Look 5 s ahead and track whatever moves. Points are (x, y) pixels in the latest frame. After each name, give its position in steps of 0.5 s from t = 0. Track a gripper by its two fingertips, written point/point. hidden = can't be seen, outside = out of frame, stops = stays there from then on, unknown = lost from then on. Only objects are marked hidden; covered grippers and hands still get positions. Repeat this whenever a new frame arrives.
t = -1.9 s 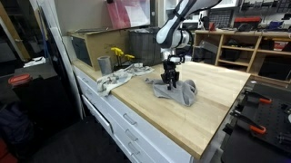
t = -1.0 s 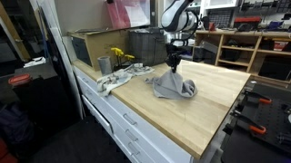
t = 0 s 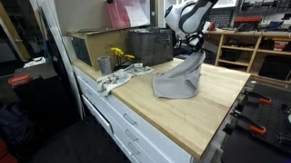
gripper: (203, 51)/(202, 52) (208, 40)/(204, 46) (206, 31)/(199, 45) (206, 28)/(199, 42) (199, 47)/(190, 58) (190, 59)/(179, 66) (185, 74)/(173, 78) (192, 83)/(180, 88) (198, 88)/(185, 91) (204, 91)/(189, 91) (205, 88)/(191, 87)

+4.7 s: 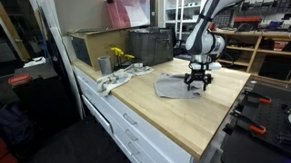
grey towel: (179, 85) (179, 85) (179, 85) (179, 85) (179, 85) (179, 85) (179, 85) (179, 85) (180, 85) (182, 86) (185, 87)
gripper: (204, 90)/(190, 90) (204, 84)/(190, 84) (201, 83)/(186, 82) (201, 85)/(187, 84) (199, 85)/(185, 84) (198, 86)/(184, 85) (198, 88)/(183, 86) (195, 89)/(187, 88) (193, 85)/(192, 85) (208, 84)/(207, 84) (224, 87)/(223, 87)

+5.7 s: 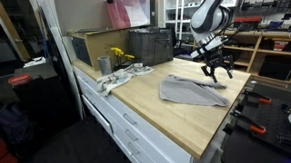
gripper: (231, 79)/(217, 82) (209, 63)/(192, 67) (178, 61)/(165, 63) (165, 68)/(153, 71) (161, 78)/(151, 81) (166, 88)/(156, 93) (165, 97)/(157, 100) (153, 91)/(153, 91) (154, 84)/(151, 85) (161, 91)/(152, 96) (166, 93)/(156, 98)

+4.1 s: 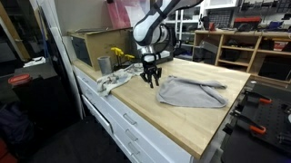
grey towel: (191, 92) (191, 92) (191, 92) (191, 92) (191, 92) (191, 92) (188, 92) (179, 93) (174, 94) stops
gripper: (157, 86)/(152, 88) (163, 92)/(152, 98) (166, 93)/(157, 98) (160, 91)/(159, 92) (164, 92)/(160, 94) (164, 97)/(159, 100) (160, 97)/(160, 98) (144, 87)/(143, 87) (145, 73)/(138, 75) (161, 69)/(151, 73) (176, 72)/(169, 77)

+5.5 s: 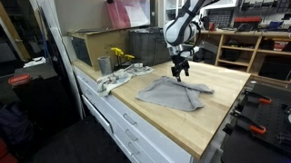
grey towel: (174, 94) (174, 94) (174, 94) (174, 94) (174, 94) (174, 93) (176, 92) (178, 90) stops
gripper: (187, 76)/(180, 81) (197, 83)/(190, 89) (205, 85)/(198, 91) (207, 89)/(201, 93) (202, 92)/(201, 92) (200, 87)/(200, 87) (208, 79)/(208, 79) (205, 62)/(204, 63) (198, 57)/(192, 64) (196, 71)/(184, 78) (201, 90)/(188, 93)

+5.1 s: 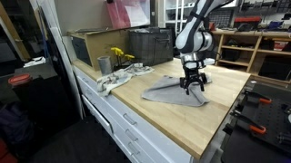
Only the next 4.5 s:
gripper: (202, 91)/(189, 95) (212, 99)/(197, 100) (206, 99)/(198, 99) (203, 98)/(197, 98) (206, 95)/(193, 95) (212, 99)/(197, 97) (215, 103)/(204, 100) (210, 100)/(208, 100) (217, 90)/(216, 91) (221, 76)/(211, 79)

